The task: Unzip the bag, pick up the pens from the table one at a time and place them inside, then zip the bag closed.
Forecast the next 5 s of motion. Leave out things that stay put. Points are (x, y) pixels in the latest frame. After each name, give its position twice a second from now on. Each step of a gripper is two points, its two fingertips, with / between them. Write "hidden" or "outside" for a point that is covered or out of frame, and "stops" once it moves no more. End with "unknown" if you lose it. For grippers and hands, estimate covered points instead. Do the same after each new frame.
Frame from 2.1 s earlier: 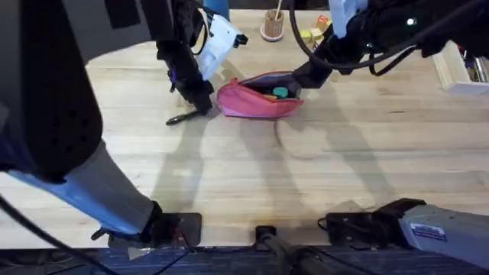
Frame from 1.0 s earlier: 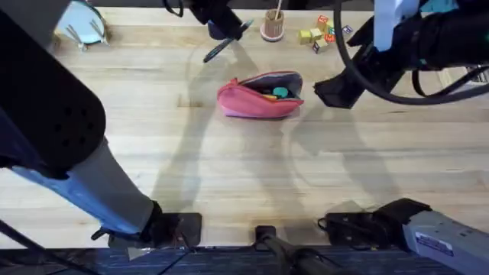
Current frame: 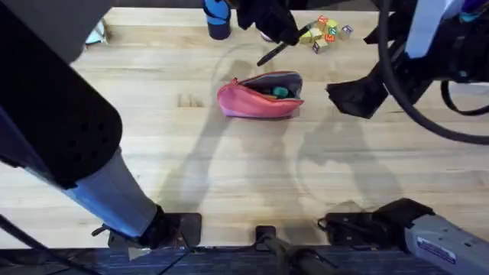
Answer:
black pen: (285, 44) (299, 73) (286, 84) (271, 90) (270, 91) hidden hidden hidden hidden hidden hidden
robot's left gripper: (299, 34)/(299, 34) (312, 70)/(312, 70) (295, 81)/(295, 81) (262, 93)/(262, 93) (254, 82)/(262, 103) (253, 82)/(262, 106) (252, 53)/(260, 84) (212, 47)/(223, 75) (180, 51)/(194, 74) (178, 50)/(191, 77) (171, 75)/(182, 105)
robot's right gripper: (329, 82)/(364, 40) (331, 91)/(364, 50) (332, 96)/(364, 55) stops

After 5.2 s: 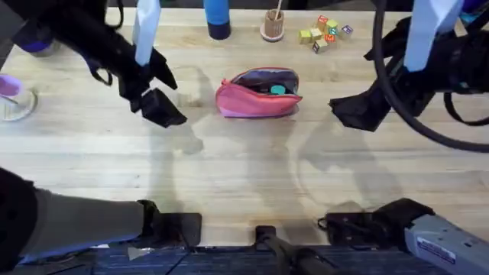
robot's left gripper: (178, 88)/(187, 116) (186, 79)/(191, 111) (192, 75)/(196, 107) (193, 78)/(196, 108) stops
robot's right gripper: (332, 97)/(364, 56) (332, 97)/(364, 56) (313, 87)/(342, 42) (250, 63)/(278, 20) (220, 83)/(246, 54) (222, 84)/(249, 57) (220, 81)/(249, 56) (211, 76)/(241, 58) (208, 86)/(234, 69) (211, 87)/(236, 71) (218, 85)/(230, 77)

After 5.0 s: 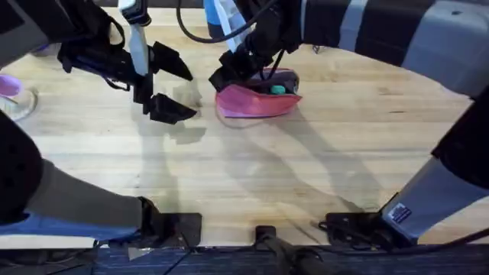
robot's left gripper: (193, 79)/(196, 110) (193, 79)/(196, 110) (193, 79)/(196, 110) (193, 79)/(196, 110) (193, 79)/(196, 110) (193, 79)/(197, 109) (201, 72)/(205, 101) (215, 75)/(218, 99) (228, 82)/(229, 105) (227, 95)/(227, 95) (227, 94)/(227, 94)

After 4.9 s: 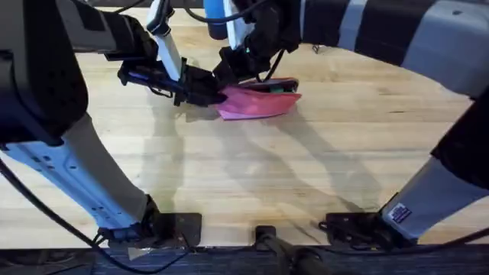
pink zippered pouch: (257, 99) (264, 96) (265, 95) (265, 95) (265, 94) (267, 95) (263, 96) (259, 97) stops
robot's left gripper: (227, 95)/(227, 95) (233, 90)/(233, 90) (233, 90)/(233, 90) (235, 92)/(235, 92) (233, 94)/(233, 94) (233, 94)/(233, 94) (230, 96)/(230, 96) (228, 96)/(228, 96) (228, 84)/(228, 109) (223, 89)/(222, 111) (185, 46)/(199, 68)
robot's right gripper: (224, 82)/(224, 82) (241, 73)/(241, 73) (257, 71)/(257, 71) (288, 70)/(289, 70) (311, 65)/(311, 65) (313, 74)/(313, 74) (326, 68)/(330, 69) (318, 55)/(349, 59) (313, 61)/(342, 58) (328, 62)/(363, 44) (342, 62)/(382, 41)

